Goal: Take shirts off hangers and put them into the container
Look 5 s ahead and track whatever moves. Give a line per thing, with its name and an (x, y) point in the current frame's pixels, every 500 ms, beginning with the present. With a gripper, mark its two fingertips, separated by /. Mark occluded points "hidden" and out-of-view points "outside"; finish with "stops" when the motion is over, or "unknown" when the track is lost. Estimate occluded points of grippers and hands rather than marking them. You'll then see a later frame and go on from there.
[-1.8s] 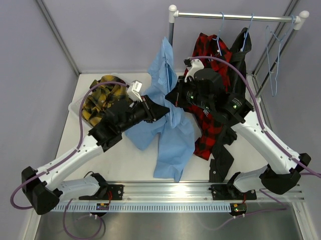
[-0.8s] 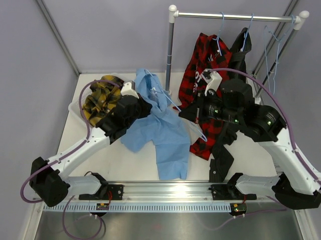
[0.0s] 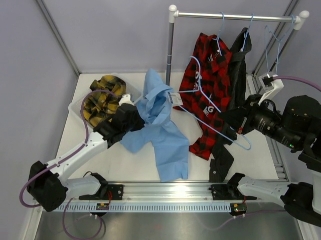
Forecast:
light blue shirt: (158, 129) (158, 132) (158, 132) (157, 133) (155, 134) (155, 134) (155, 135) (155, 135) (157, 137) (157, 140) (156, 140)
light blue wire hanger: (203, 105) (198, 108) (179, 108) (179, 96) (204, 86) (201, 74) (194, 58) (188, 51) (189, 51) stops
robot's left gripper: (143, 121)/(143, 121) (143, 118)/(143, 118) (153, 110)/(153, 110) (137, 111)/(137, 111) (136, 122)/(136, 122) (136, 124)/(136, 124) (137, 125)/(137, 125) (139, 128)/(139, 128) (136, 133)/(150, 133) (145, 125)/(162, 122) (140, 133)/(155, 131)
robot's right gripper: (219, 113)/(219, 113) (213, 116)/(213, 116) (183, 119)/(183, 119) (197, 111)/(197, 111) (220, 101)/(220, 101) (206, 83)/(206, 83) (203, 48)/(203, 48) (189, 64)/(189, 64) (191, 70)/(210, 70) (205, 93)/(223, 93) (200, 109)/(216, 109)

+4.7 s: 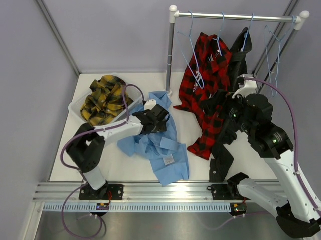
light blue shirt: (156, 140) (155, 140) (132, 111) (109, 80) (89, 50) (86, 54) (102, 87) (105, 97) (104, 98) (104, 100) (102, 101)
robot's left gripper: (143, 129)/(160, 128) (148, 132)/(151, 131) (148, 115)/(148, 115) (98, 63)/(98, 63) (65, 21)/(65, 21) (58, 20)/(59, 19) (97, 87)/(98, 87) (97, 96)/(97, 96) (101, 103)/(104, 102) (86, 88)/(103, 80) (114, 70)/(132, 68)
robot's right gripper: (202, 101)/(219, 101) (199, 110)/(215, 109) (199, 110)/(215, 109) (195, 110)/(211, 108) (191, 111)/(206, 109) (187, 112)/(202, 109) (193, 111)/(208, 106) (196, 113)/(211, 108) (197, 113)/(213, 109) (196, 114)/(212, 110) (195, 119)/(211, 115)

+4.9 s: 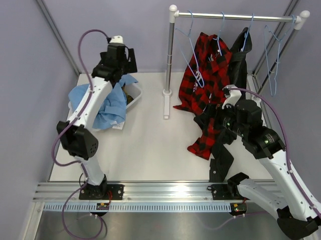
robot's left gripper: (112, 69)/(130, 67) (116, 81)/(129, 82) (118, 82)/(118, 82) (97, 67)/(97, 67) (97, 105)/(97, 105) (95, 114)/(102, 112) (87, 106)/(104, 99) (74, 92)/(94, 84) (45, 119)/(69, 111) (48, 135)/(72, 128) (49, 137)/(73, 129)
robot's right gripper: (195, 118)/(211, 115) (198, 125)/(213, 122) (199, 125)/(214, 124) (200, 126)/(215, 125) (199, 126)/(214, 124) (199, 126)/(213, 125) (200, 126)/(215, 124) (211, 117)/(228, 114) (253, 111)/(277, 108) (257, 119)/(281, 116) (256, 119)/(280, 116)

